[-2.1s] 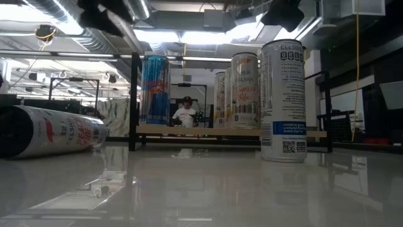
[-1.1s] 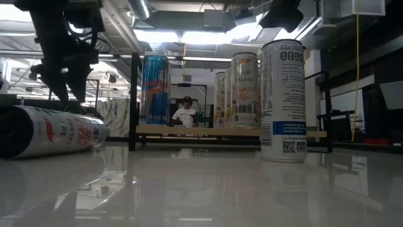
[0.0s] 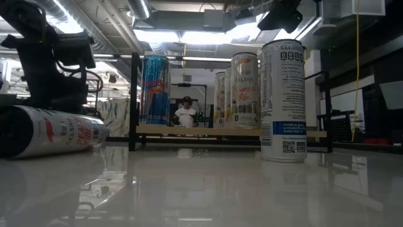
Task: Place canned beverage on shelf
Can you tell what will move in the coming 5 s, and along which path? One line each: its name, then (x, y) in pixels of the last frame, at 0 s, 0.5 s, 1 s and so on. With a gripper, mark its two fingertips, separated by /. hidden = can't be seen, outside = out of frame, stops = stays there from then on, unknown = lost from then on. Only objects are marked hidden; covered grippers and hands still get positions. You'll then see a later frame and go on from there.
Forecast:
Celsius Arctic Vibe can: hidden hidden (94, 104) (110, 47) (126, 6) (136, 1) (154, 3) (154, 2) (153, 1) (152, 1) (149, 1)
robot's left gripper: (52, 139)/(68, 141) (60, 139)/(72, 139) (89, 116)/(101, 112) (121, 53)/(127, 40) (142, 3)/outside outside (180, 12)/outside (179, 11)/outside stops
robot's right gripper: outside/(259, 28) outside/(259, 28) outside/(258, 27) outside/(249, 14) outside outside outside outside outside outside outside

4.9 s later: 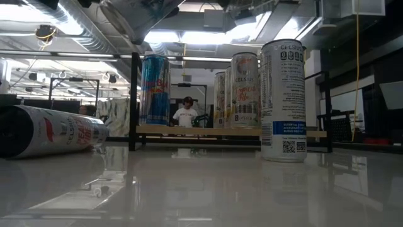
Celsius Arctic Vibe can: (149, 1) (148, 1) (147, 1) (146, 1) (151, 2) (186, 18) (208, 10) (211, 23) (212, 51) (211, 74) (209, 82)
robot's left gripper: (178, 10)/outside (178, 11)/outside (177, 9)/outside (177, 11)/outside (178, 12)/outside (178, 13)/outside (180, 17)/outside stops
robot's right gripper: outside outside outside outside outside outside outside outside/(218, 12) (219, 36)/(213, 42) (215, 65)/(209, 69) (214, 68)/(207, 72)

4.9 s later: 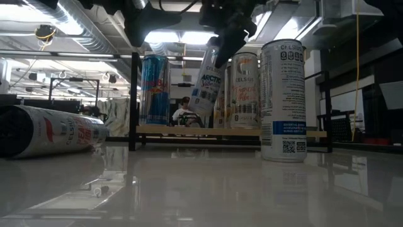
Celsius Arctic Vibe can: (210, 79) (207, 91) (201, 91) stops
robot's right gripper: (215, 67)/(208, 70) (213, 75)/(206, 79) (208, 76)/(201, 79) (208, 78)/(200, 82) (208, 78)/(201, 82) (208, 78)/(201, 82) (208, 78)/(201, 82) (208, 78)/(201, 82) (203, 77)/(196, 80) stops

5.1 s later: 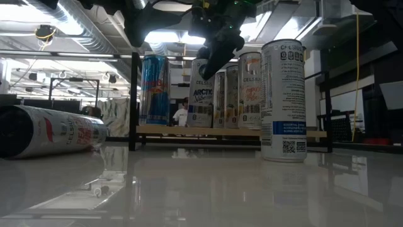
robot's left gripper: (180, 20)/outside (180, 20)/outside (181, 20)/outside (181, 20)/outside (182, 24)/outside (182, 24)/outside (174, 24)/outside (172, 21)/outside (172, 21)/outside (172, 20)/outside (167, 17)/outside
robot's right gripper: (204, 78)/(197, 81) (205, 79)/(197, 81) (201, 66)/(195, 68) (205, 29)/(202, 38) outside/(211, 12) (216, 27)/(210, 37) (204, 74)/(204, 75) (195, 79)/(198, 80) (191, 80)/(194, 80) (194, 79)/(195, 81) (199, 79)/(200, 81)

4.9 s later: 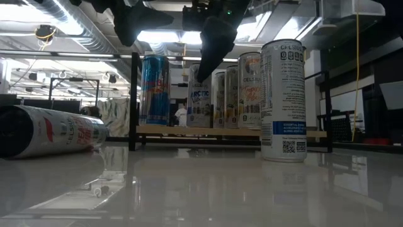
robot's left gripper: (172, 20)/outside (132, 13)/outside (134, 14)/outside (134, 14)/outside (138, 18)/outside stops
robot's right gripper: (198, 79)/(199, 82) (200, 81)/(201, 82) (196, 84)/(200, 84) (193, 83)/(197, 83) (205, 33)/(202, 43) (278, 25)/(253, 42) (284, 24)/(264, 41) (274, 50)/(260, 66) (266, 59)/(256, 73) (276, 57)/(263, 74) (273, 16)/(266, 48)

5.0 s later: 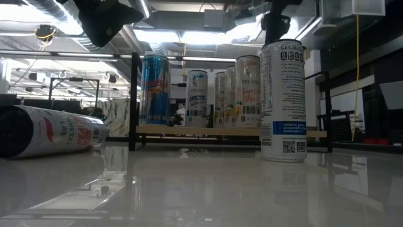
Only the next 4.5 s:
white Celsius can with blue band: (283, 101) (283, 101) (283, 101) (283, 101) (283, 101) (279, 101) (268, 97) (249, 88) (232, 89) (284, 97)
robot's left gripper: (141, 18)/outside (143, 19)/outside (143, 20)/outside (142, 21)/outside (142, 21)/outside (142, 21)/outside (144, 21)/outside (153, 22)/outside (157, 24)/outside (157, 25)/outside
robot's right gripper: (273, 16)/(266, 48) (273, 3)/(279, 36) (266, 7)/(292, 39) (254, 44)/(284, 64) (260, 63)/(286, 76) (266, 72)/(279, 79) (266, 61)/(260, 73) (262, 47)/(228, 55) (229, 56)/(227, 64) (276, 69)/(293, 80)

